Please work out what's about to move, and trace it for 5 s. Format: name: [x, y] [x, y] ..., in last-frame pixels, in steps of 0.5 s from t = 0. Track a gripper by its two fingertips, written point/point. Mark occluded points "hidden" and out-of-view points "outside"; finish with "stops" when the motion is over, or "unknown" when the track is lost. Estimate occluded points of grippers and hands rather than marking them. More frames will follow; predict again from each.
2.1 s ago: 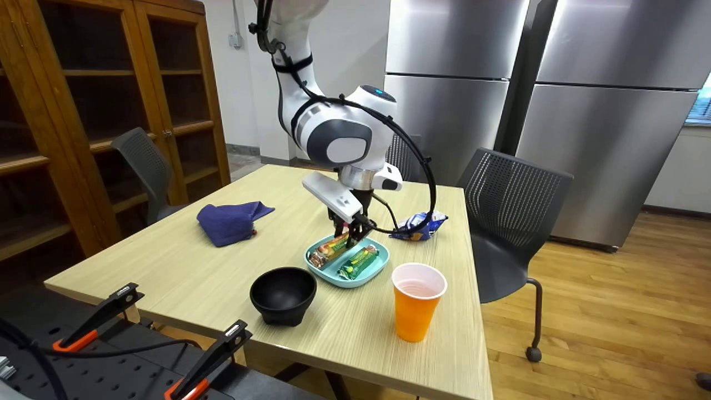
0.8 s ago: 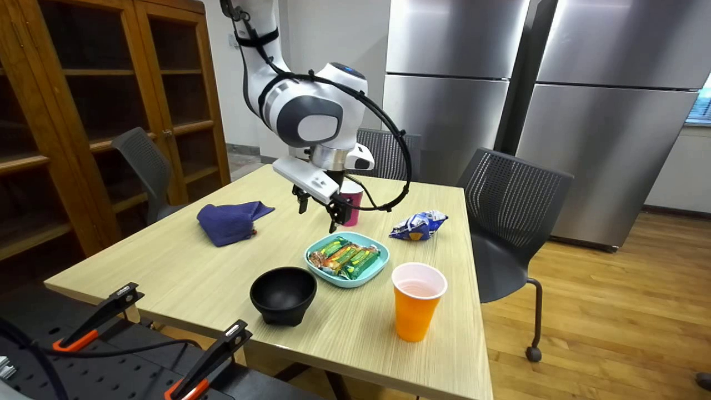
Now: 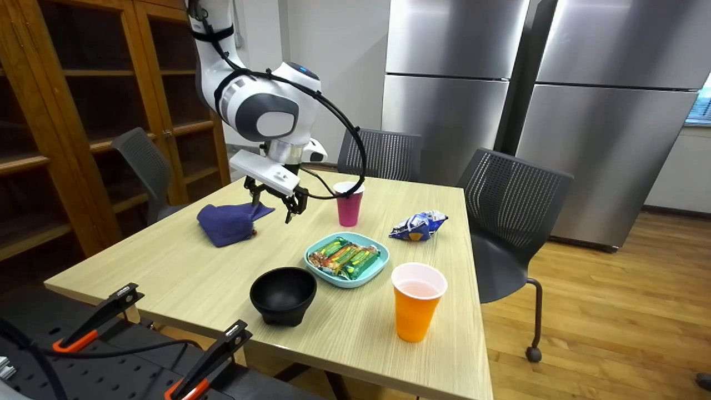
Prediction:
gripper: [287, 221]/[256, 207] [289, 221]/[257, 207] [276, 218]/[244, 208] [271, 221]/[238, 212] [262, 224]/[229, 217] [257, 224]/[224, 218] [254, 224]/[224, 219] [245, 225]/[234, 223] [241, 222]/[240, 221] [238, 208]/[237, 207] [231, 191]/[230, 190]

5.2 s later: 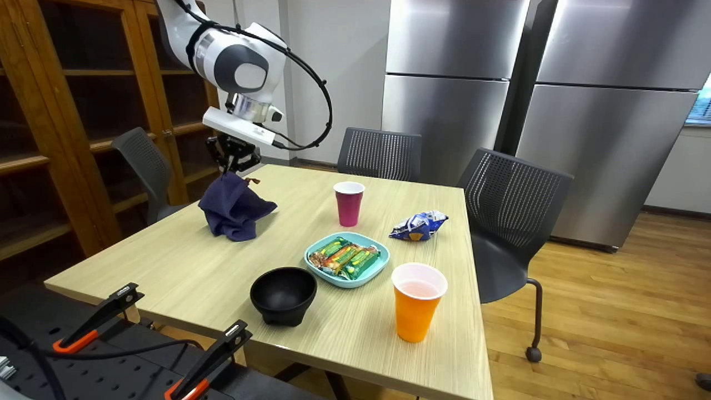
dark blue cloth: [234, 208] [241, 200] [252, 199] [263, 198] [274, 191] [276, 179] [279, 164] [279, 156] [285, 164] [292, 171] [295, 172]
gripper: [227, 181]/[225, 181] [232, 163]/[231, 162] [250, 154]/[248, 154] [264, 149]/[262, 149] [271, 142]/[269, 142] [270, 120]/[269, 120] [278, 104]/[277, 104] [276, 91]/[275, 91] [287, 105]/[286, 104] [297, 109]/[295, 109] [304, 113]/[302, 113]

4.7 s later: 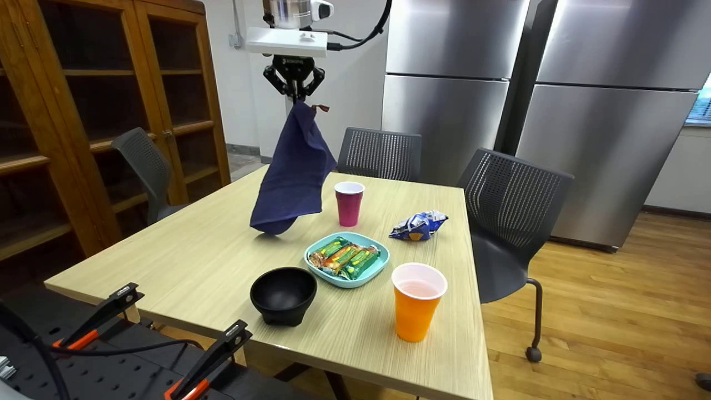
dark blue cloth: [292, 172] [298, 172] [304, 174] [310, 178] [316, 183] [324, 190] [331, 197] [337, 203] [342, 204] [346, 206] [348, 206]
gripper: [300, 111]/[298, 111] [306, 114]/[304, 114] [308, 109]/[306, 109] [314, 112]/[312, 112] [325, 116]/[323, 116] [335, 120]/[334, 120] [344, 124]/[342, 124] [351, 142]/[350, 141] [357, 146]/[355, 145] stops

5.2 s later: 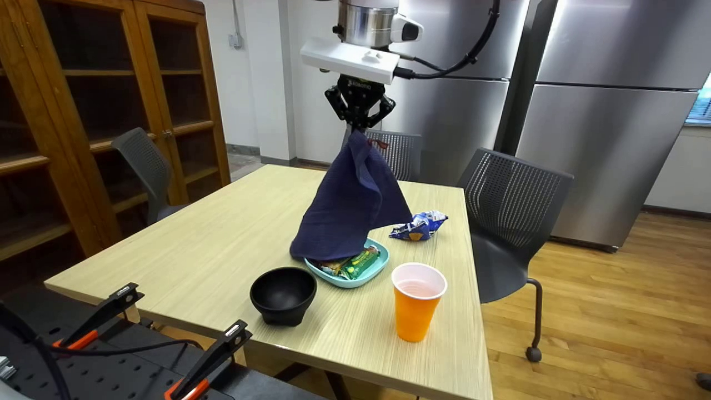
dark blue cloth: [349, 207] [348, 214] [348, 221] [346, 230] [345, 240] [344, 247] [344, 249] [344, 251] [344, 253] [341, 271] [341, 271]
gripper: [358, 143]/[357, 142] [363, 163]/[362, 162] [365, 176]/[364, 176] [363, 192]/[362, 192] [357, 214]/[356, 214] [350, 230]/[349, 230] [338, 247]/[337, 247] [334, 255]/[333, 255] [340, 242]/[321, 236] [351, 227]/[314, 216] [350, 218]/[313, 207]

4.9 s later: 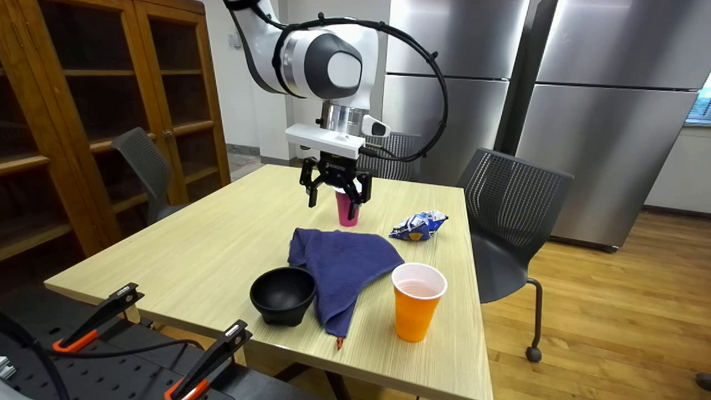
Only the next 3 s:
gripper: [351, 219]/[314, 208] [342, 209]/[305, 200] [324, 202]/[288, 189] [298, 203]/[265, 188] [282, 214]/[249, 199] [286, 223]/[251, 214] [286, 225]/[250, 216]

